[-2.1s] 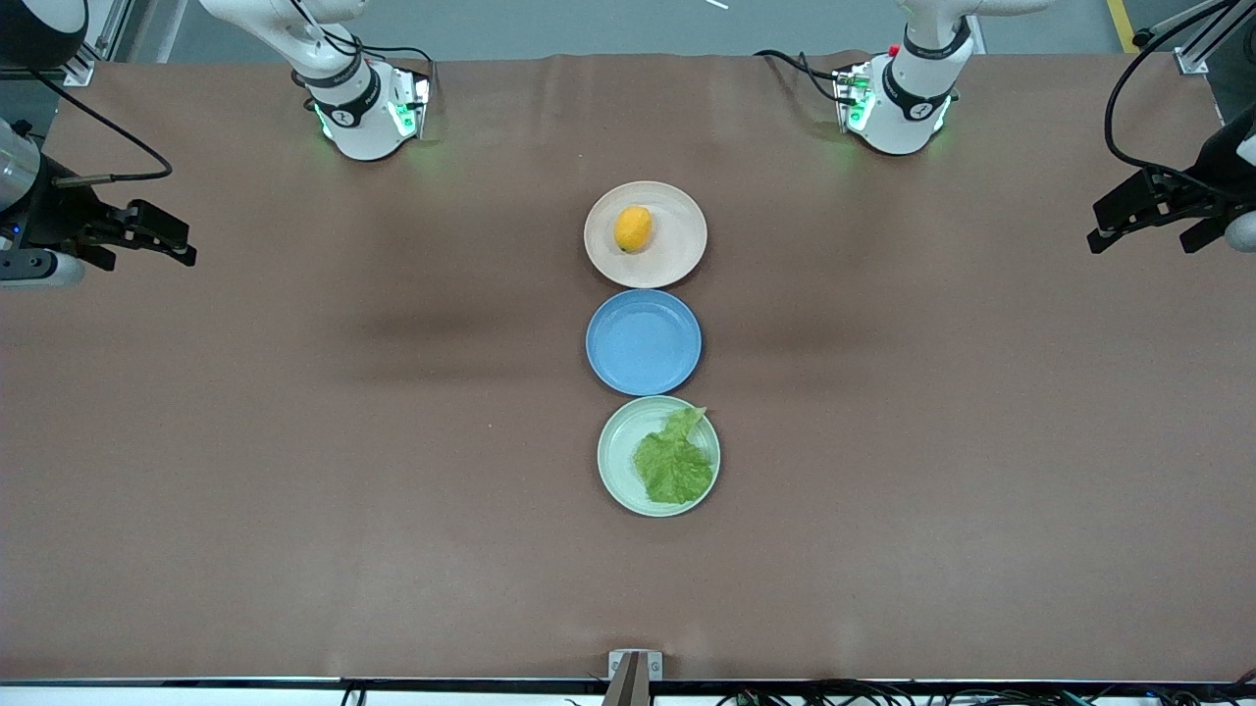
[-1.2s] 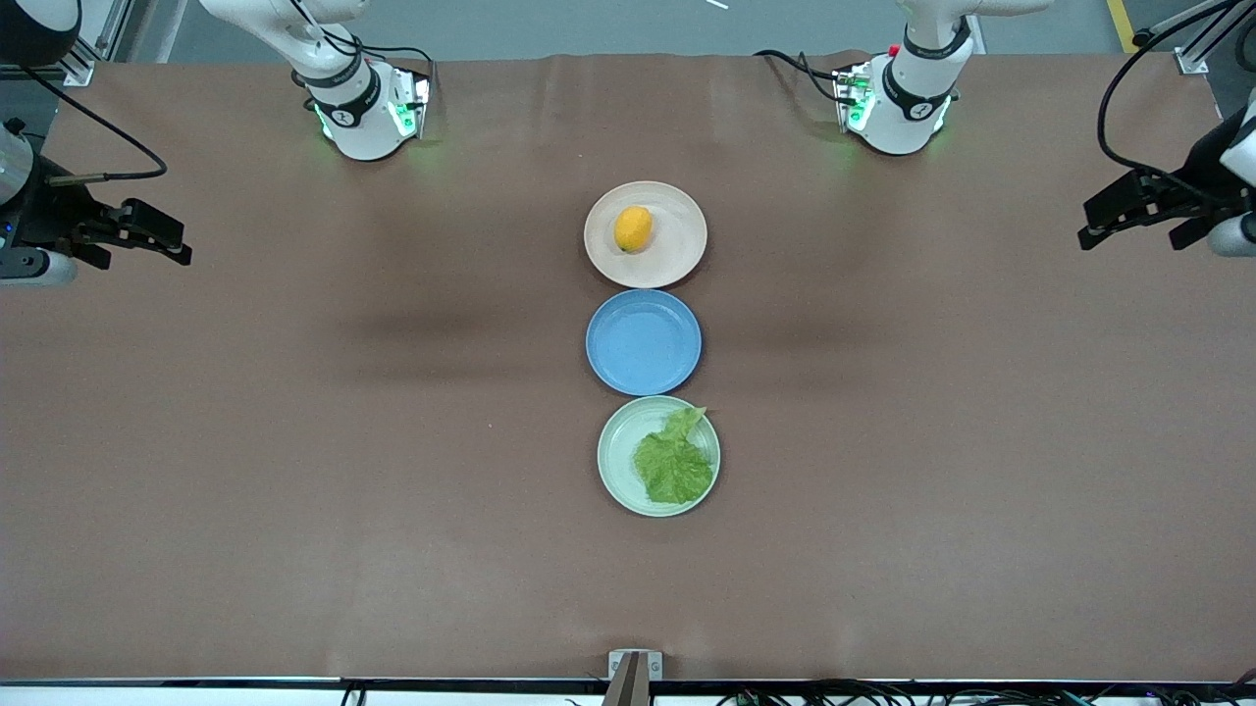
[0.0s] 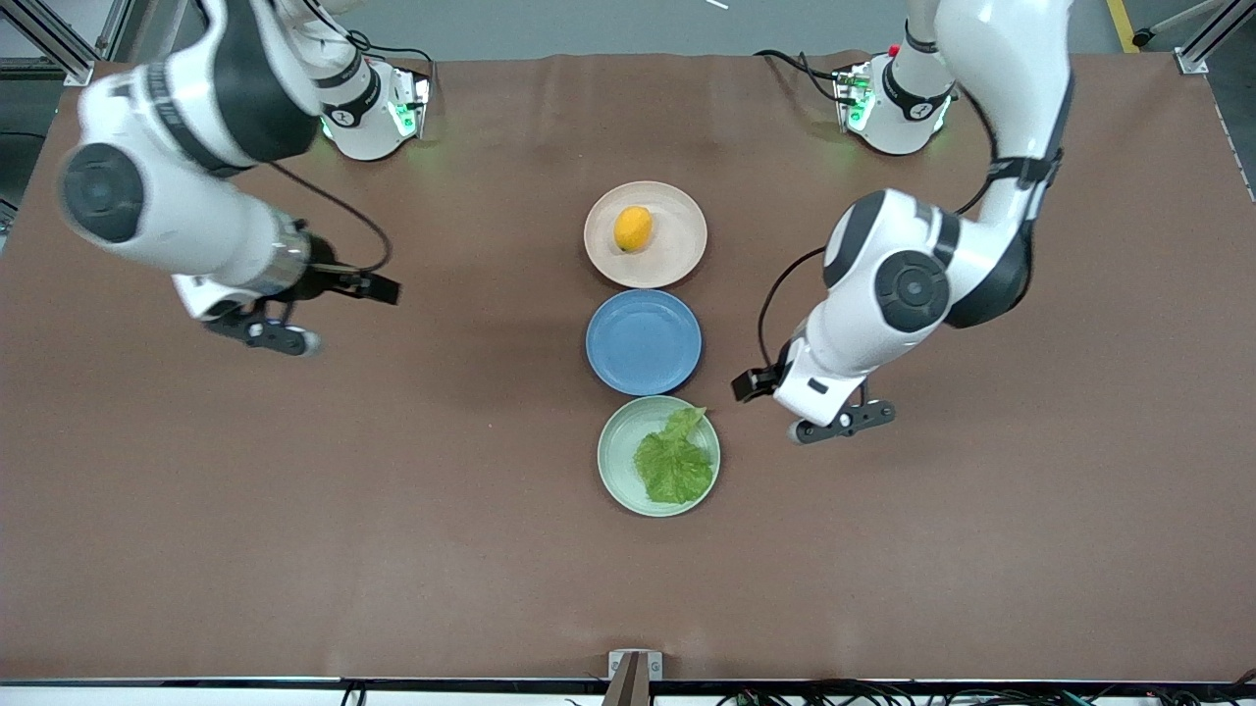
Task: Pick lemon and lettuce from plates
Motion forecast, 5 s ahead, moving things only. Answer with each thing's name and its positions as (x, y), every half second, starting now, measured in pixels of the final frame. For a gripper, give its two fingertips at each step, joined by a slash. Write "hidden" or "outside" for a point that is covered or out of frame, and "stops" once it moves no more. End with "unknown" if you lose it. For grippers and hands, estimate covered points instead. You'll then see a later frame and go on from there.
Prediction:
yellow lemon: (634, 229) (634, 229) (634, 229) (634, 230) (630, 232) (622, 240) (577, 269) (420, 350) (341, 382) (340, 391) (345, 392)
green lettuce leaf: (673, 459) (673, 459) (673, 459) (673, 459) (673, 462) (672, 464) (685, 465) (748, 465) (820, 427) (853, 402) (868, 390)
robot's left gripper: (744, 396)/(801, 383) (692, 454)/(736, 430) (672, 471)/(712, 445) (666, 469)/(703, 446) (672, 466)/(696, 451) (681, 461)/(686, 458) (675, 464)/(676, 463) (741, 466)/(742, 465) (833, 425)/(834, 424) (866, 396)/(868, 396) (883, 392)/(890, 390)
robot's right gripper: (335, 280)/(394, 296) (511, 237)/(564, 257) (588, 233)/(632, 253) (605, 223)/(648, 240) (613, 210)/(653, 226) (618, 219)/(647, 231) (579, 246)/(611, 258) (403, 336)/(441, 340) (313, 369)/(348, 367) (319, 387)/(352, 381) (319, 385)/(359, 379)

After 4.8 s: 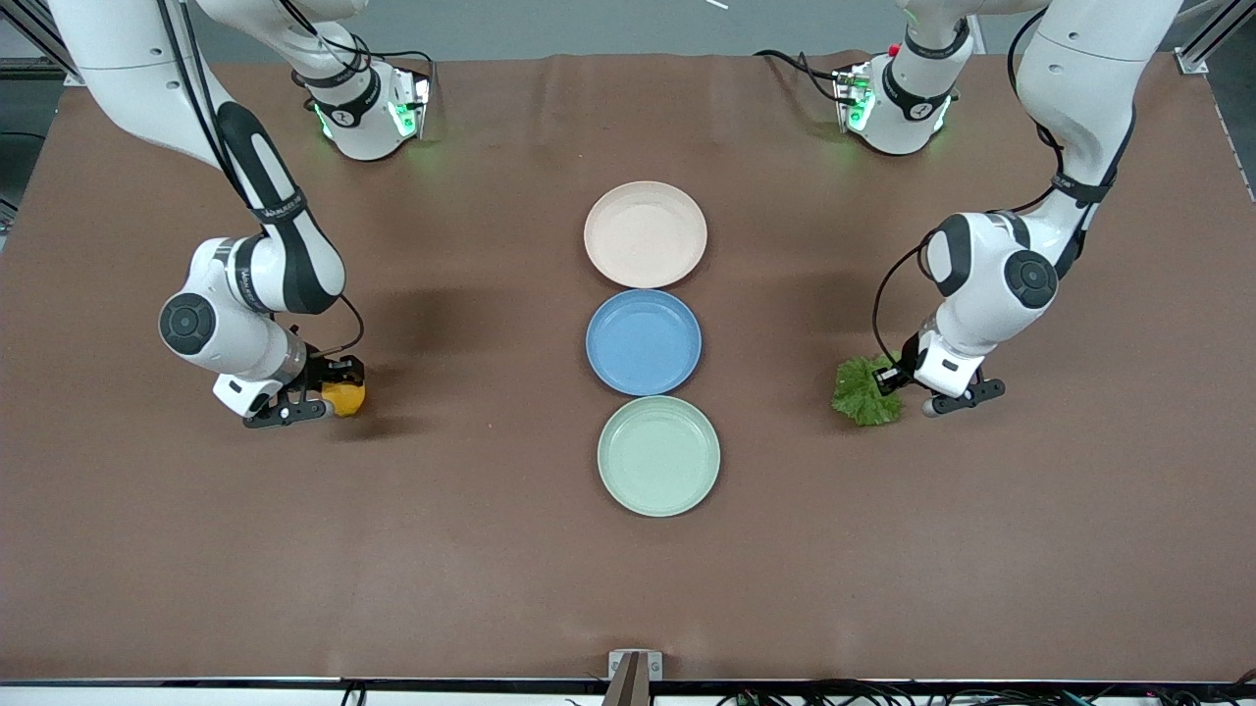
robot's left gripper: (883, 393)/(884, 392) (879, 399)/(903, 393) (916, 385)/(968, 377) (1024, 305)/(1088, 302) (1097, 251)/(1175, 250) (1101, 246)/(1182, 246) (1107, 247)/(1188, 246) stops
robot's right gripper: (322, 386)/(355, 380) (311, 386)/(360, 377) (236, 375)/(293, 365) (141, 358)/(212, 347) (112, 364)/(186, 358) (117, 335)/(190, 330) (125, 281)/(196, 276) (118, 271)/(190, 264) (118, 260)/(191, 253) stops

